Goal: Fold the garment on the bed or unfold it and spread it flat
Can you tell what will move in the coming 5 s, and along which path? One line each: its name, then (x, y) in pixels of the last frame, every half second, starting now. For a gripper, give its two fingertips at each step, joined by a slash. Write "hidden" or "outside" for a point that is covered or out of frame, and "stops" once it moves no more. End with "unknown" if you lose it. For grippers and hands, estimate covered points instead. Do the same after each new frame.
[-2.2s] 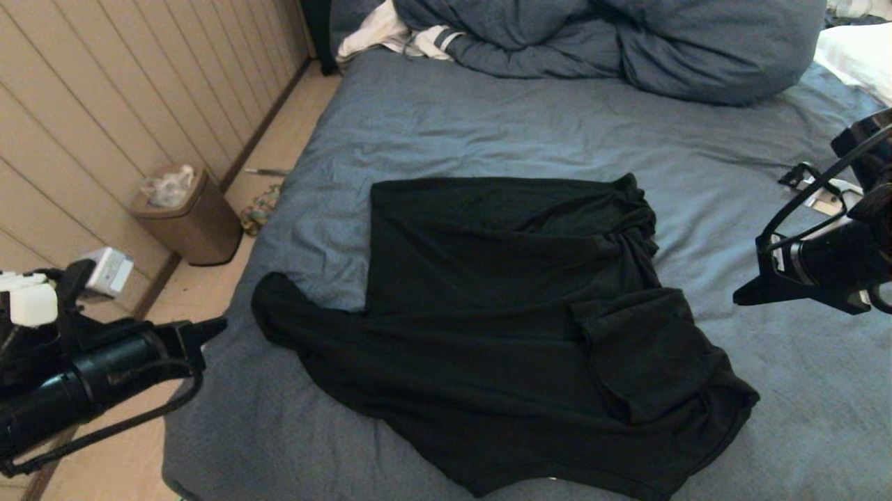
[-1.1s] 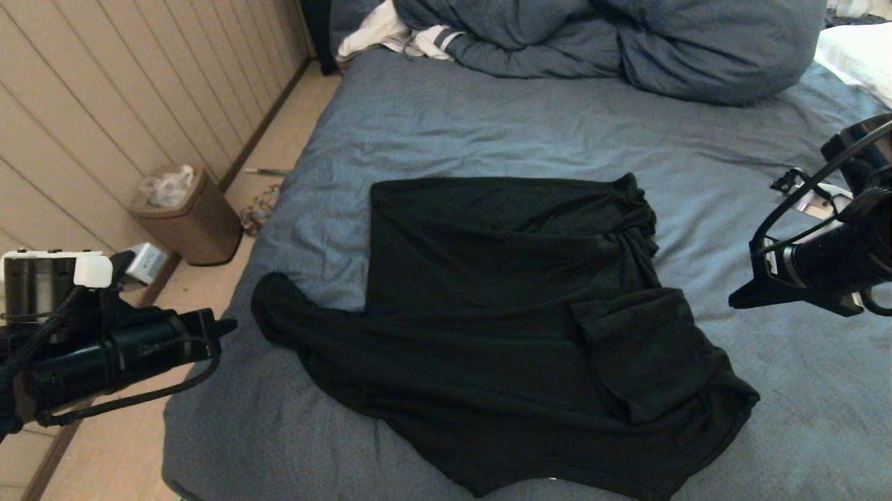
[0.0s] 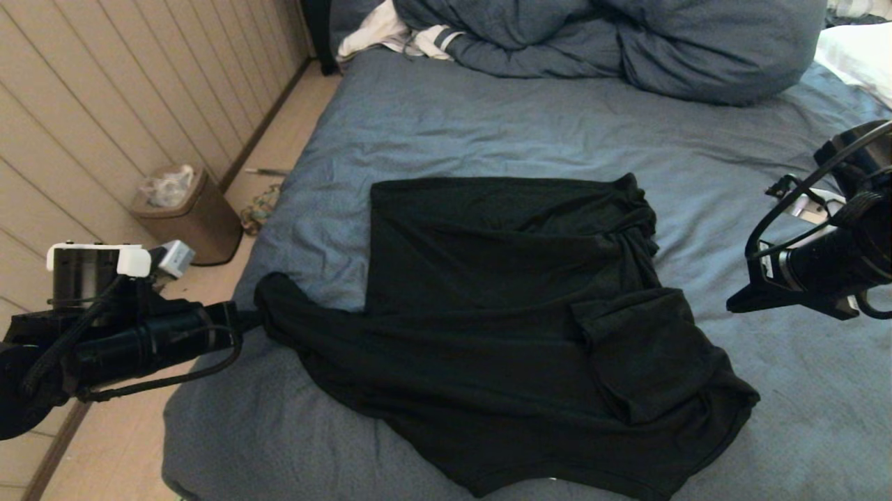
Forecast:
robot's left gripper: (236, 323)/(269, 314) (259, 313)/(305, 300) (280, 302)/(291, 299) (270, 288)/(270, 288) (215, 273)/(216, 273) (177, 295)/(179, 295) (213, 321)/(214, 321) (302, 324)/(303, 325) (394, 296)/(396, 296) (457, 344)/(458, 344) (469, 358)/(491, 365)
robot's right gripper: (726, 306)/(728, 307) (724, 305)/(727, 306) (717, 306)/(719, 307) (717, 306)/(719, 306) (722, 302)/(724, 303) (717, 295)/(719, 296) (696, 295)/(698, 295) (674, 301)/(676, 302) (693, 313)/(695, 313) (704, 320)/(705, 321) (705, 327)/(707, 327)

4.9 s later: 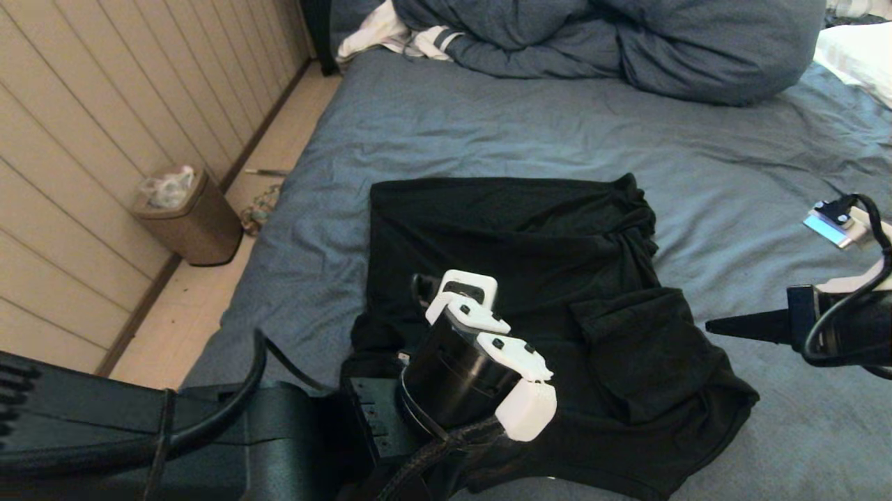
robot's left gripper: (475, 360)/(481, 361) (447, 351)/(505, 369) (408, 336)/(435, 343) (361, 413)/(362, 413) (374, 480)/(376, 480) outside (415, 495)/outside (351, 467)/(424, 484) (253, 415)/(328, 413) (290, 376)/(353, 372) (334, 347)/(391, 342)
robot's right gripper: (705, 326)/(707, 327) (706, 326)/(707, 326) (707, 326)/(708, 326) (708, 368)/(709, 369) (720, 432)/(722, 433) (726, 452)/(728, 453) (716, 432)/(717, 432) (712, 423)/(714, 423) (709, 351)/(710, 352) (765, 337)/(768, 338) (756, 325)/(758, 326)

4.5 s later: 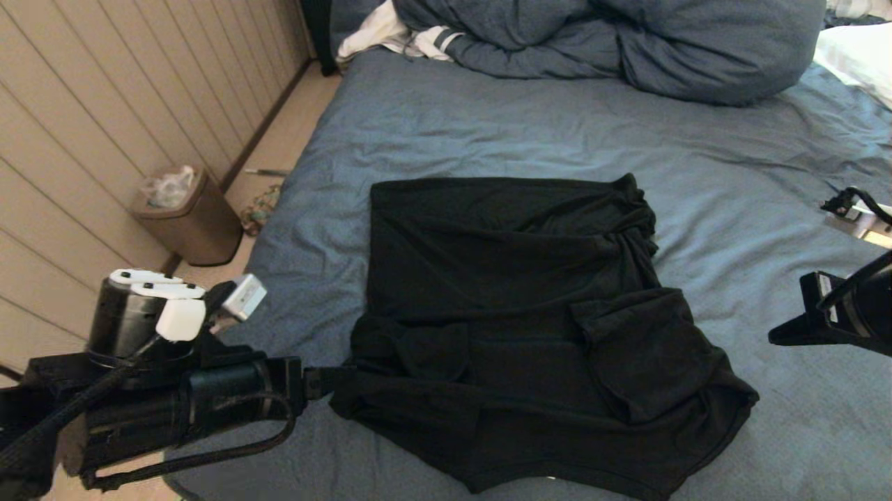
robot's left gripper: (294, 374)/(357, 370) (335, 347)/(393, 342) (359, 348)/(412, 345) (392, 351)/(396, 350) (394, 352)/(396, 352) (398, 356)/(400, 356) (396, 352)/(398, 352) (367, 345)/(370, 344) (358, 326)/(360, 326) (364, 329)/(366, 329) (367, 329)/(370, 329)
robot's right gripper: (765, 336)/(768, 337) (754, 324)/(757, 325) (741, 314)/(743, 315) (735, 312)/(738, 312) (733, 314)/(735, 314) (732, 314)/(734, 315) (724, 305)/(727, 305) (704, 298)/(706, 298) (707, 316)/(708, 316) (717, 339)/(741, 341) (699, 359)/(730, 365)

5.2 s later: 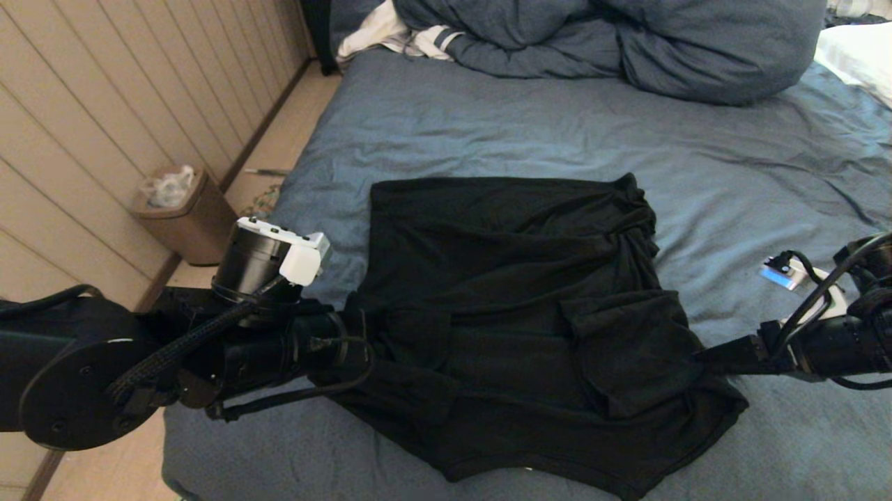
black T-shirt: (524, 334) (524, 334) (524, 334) (527, 338) (535, 354) (539, 373) (537, 384) (533, 393) (529, 398) (527, 397) (530, 379)
robot's left gripper: (367, 330)/(370, 330) (368, 331)/(370, 330) (372, 334)/(374, 334) (384, 356)/(386, 356) (365, 401)/(368, 401) (349, 475)/(352, 476) outside outside outside outside (321, 407)/(323, 407)
robot's right gripper: (690, 361)/(722, 368) (661, 362)/(693, 369) (664, 374)/(679, 378) (682, 398)/(684, 398) (728, 449)/(730, 450) outside outside outside outside outside (786, 480)/(788, 479)

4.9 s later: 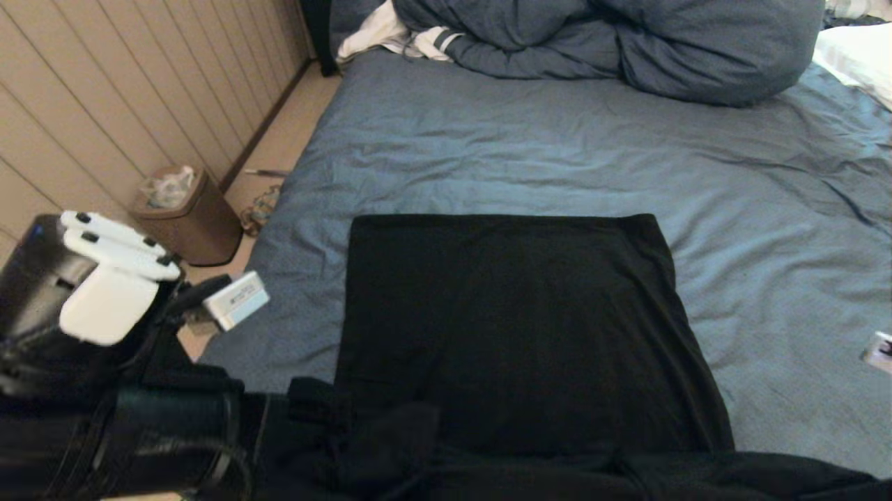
black T-shirt: (530, 383) (535, 353) (533, 336) (527, 321) (524, 316) (524, 310) stops
robot's left gripper: (317, 432)/(319, 432) (363, 323)/(365, 323) (396, 290)/(399, 289) (377, 261)/(379, 261) (380, 262)/(382, 261) (386, 246)/(388, 245) (373, 251)/(398, 243) (327, 229)/(372, 212) (295, 215)/(333, 199) (309, 242)/(310, 241) (368, 306)/(369, 305)
robot's right gripper: outside (728, 391)/(730, 391) (686, 326)/(688, 326) (649, 286)/(651, 286) (622, 269)/(624, 269) (605, 259)/(607, 260) (596, 251)/(615, 257) (605, 233)/(636, 244) (633, 231)/(656, 240) (686, 260)/(687, 260) (643, 316)/(644, 316)

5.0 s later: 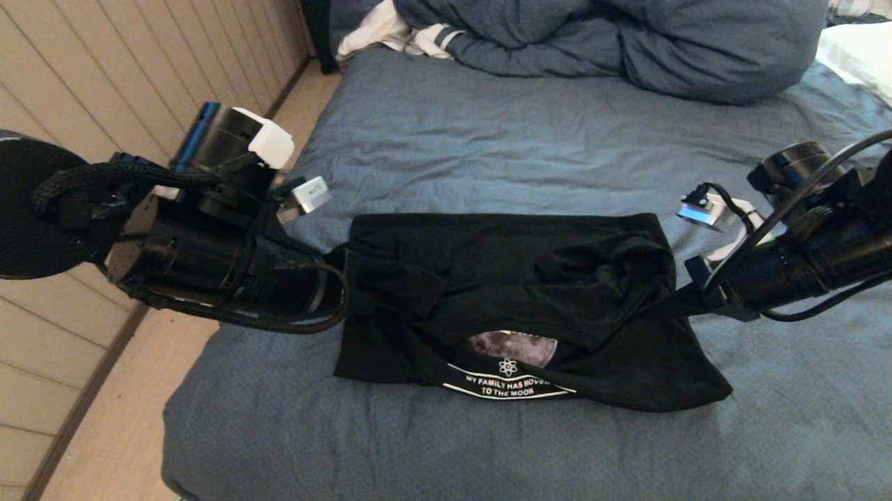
robot's left gripper: (368, 306)/(369, 305) (406, 304)/(418, 303) (395, 309)/(444, 305) (388, 313)/(451, 308) (386, 314)/(454, 308) (385, 305)/(456, 298) (383, 306)/(455, 299) (375, 313)/(448, 304) (367, 319)/(439, 309) (379, 307)/(449, 294) (380, 305)/(449, 292)
robot's right gripper: (643, 316)/(644, 316) (591, 324)/(610, 322) (572, 332)/(612, 330) (558, 326)/(587, 326) (568, 319)/(570, 319) (568, 275)/(570, 276) (585, 298)/(586, 298) (638, 290)/(640, 291) (628, 311)/(652, 327) (603, 313)/(641, 337) (579, 293)/(621, 319)

